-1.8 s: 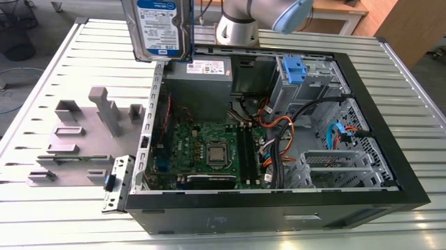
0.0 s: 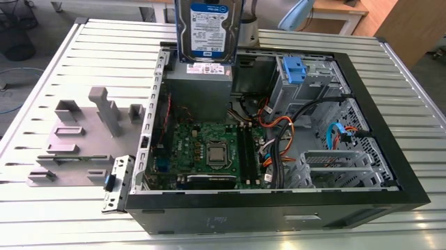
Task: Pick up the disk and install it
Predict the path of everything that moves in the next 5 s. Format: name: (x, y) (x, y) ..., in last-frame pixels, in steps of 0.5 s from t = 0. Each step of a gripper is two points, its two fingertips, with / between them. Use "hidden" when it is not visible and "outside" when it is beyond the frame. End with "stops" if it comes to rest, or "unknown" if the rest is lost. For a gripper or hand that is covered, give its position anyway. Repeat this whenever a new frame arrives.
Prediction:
hard drive in blue caddy: (208, 26) (222, 27) (235, 28) (248, 29) (254, 30) (258, 30) (261, 30) (262, 31) (262, 32) (263, 34) (263, 36)
gripper: outside/(213, 3) outside/(228, 4) outside/(242, 5) outside/(253, 5) outside/(260, 6) outside/(267, 6) outside/(268, 6) outside/(269, 7) (267, 0)/(269, 8) (267, 2)/(269, 10) (268, 3)/(270, 12)

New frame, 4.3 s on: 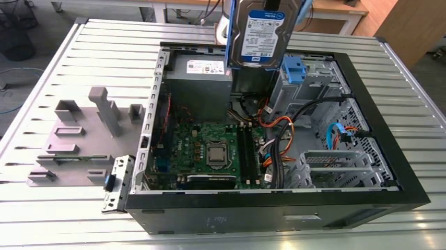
hard drive in blue caddy: (263, 33) (263, 35) (264, 37) (265, 40) (265, 43) (266, 47) (267, 50) (269, 55) (270, 60) (272, 64) (273, 69)
gripper: (267, 1)/(269, 9) (268, 3)/(270, 11) (268, 5)/(271, 13) (269, 8)/(272, 16) (270, 11)/(273, 19) (271, 14)/(274, 23) (272, 17)/(275, 26) (274, 21)/(276, 30) (275, 25)/(278, 35) (277, 30)/(280, 40) (278, 35)/(281, 46)

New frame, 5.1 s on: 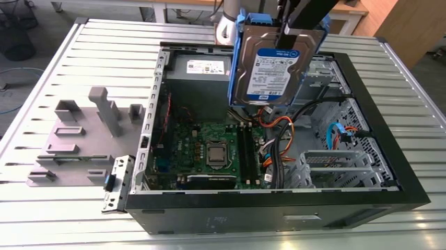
hard drive in blue caddy: (273, 70) (275, 76) (276, 82) (278, 89) (281, 96) (283, 104) (285, 112) (287, 119) (289, 123) stops
gripper: (278, 35)/(282, 47) (280, 40)/(284, 52) (282, 46)/(286, 59) (284, 53)/(288, 66) (286, 59)/(290, 73) (289, 67)/(293, 82) (291, 75)/(296, 90) (294, 83)/(299, 99) stops

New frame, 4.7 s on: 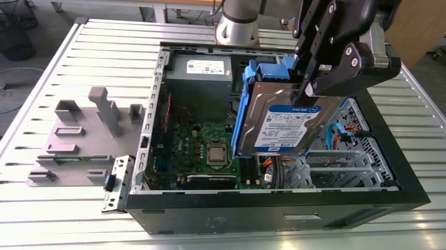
hard drive in blue caddy: (289, 123) (290, 123) (296, 123) (306, 123) (319, 124) (332, 124) (345, 124) (358, 125) (371, 126) (382, 126) (389, 126)
gripper: (295, 85)/(300, 102) (296, 85)/(301, 102) (301, 86)/(307, 102) (311, 86)/(317, 103) (324, 87)/(331, 103) (337, 87)/(345, 104) (352, 88)/(360, 104) (367, 88)/(375, 105) (381, 89)/(390, 105) (394, 90)/(404, 106) (400, 90)/(411, 106)

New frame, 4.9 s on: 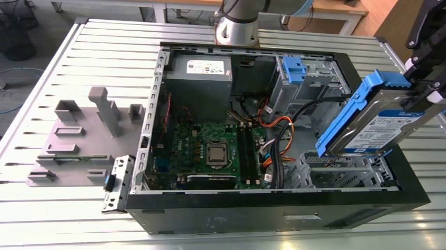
hard drive in blue caddy: (390, 126) (387, 128) (384, 131) (382, 134) (380, 135) (379, 135) (377, 136) (376, 136) stops
gripper: (400, 90)/(411, 106) (400, 90)/(411, 106) (396, 94)/(406, 110) (392, 99)/(402, 115) (391, 100)/(401, 116) (391, 101)/(401, 116) (391, 101)/(400, 116) (388, 101)/(398, 116) stops

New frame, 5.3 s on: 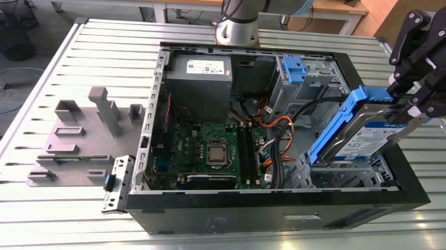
hard drive in blue caddy: (373, 137) (372, 138) (371, 138) (371, 139) (370, 140) (368, 141) (367, 143) (366, 144) (363, 146) (361, 148) (358, 151)
gripper: (385, 103)/(394, 118) (384, 103)/(394, 119) (384, 104)/(393, 119) (383, 104)/(392, 120) (383, 105)/(392, 121) (382, 106)/(391, 121) (380, 108)/(389, 123) (378, 110)/(386, 125) (376, 113)/(384, 128) (373, 115)/(381, 131) (370, 119)/(378, 133)

